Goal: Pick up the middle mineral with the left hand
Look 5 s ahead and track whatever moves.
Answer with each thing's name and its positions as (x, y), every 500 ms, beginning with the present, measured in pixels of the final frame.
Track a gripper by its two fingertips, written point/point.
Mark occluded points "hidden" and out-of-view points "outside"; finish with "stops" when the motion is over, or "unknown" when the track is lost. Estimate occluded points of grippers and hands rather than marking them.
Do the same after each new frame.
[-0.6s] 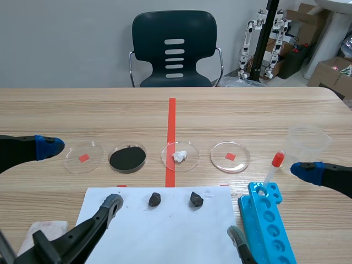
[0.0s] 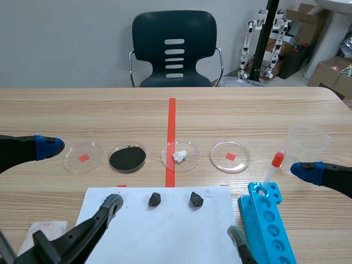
robot's left gripper: (64, 150)/(115, 194) (64, 150)/(115, 194) (72, 173)/(115, 207) (93, 168)/(140, 178) (113, 177)/(160, 180) (131, 183)/(177, 188) (134, 189)/(178, 195) (135, 195)/(175, 202) (147, 199)/(167, 201) (154, 200)/(161, 201) (160, 170)/(167, 170)

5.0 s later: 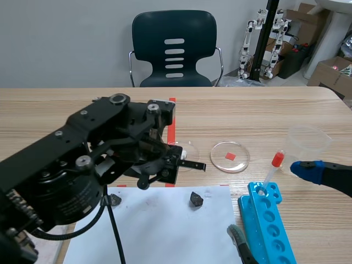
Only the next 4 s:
dark mineral rock: hidden hidden (107, 122) (109, 112) (109, 114) (109, 117) stops
robot's left gripper: (160, 170)/(167, 170) (106, 139)/(113, 139) (114, 127)/(121, 131) (108, 119)/(115, 123) stops

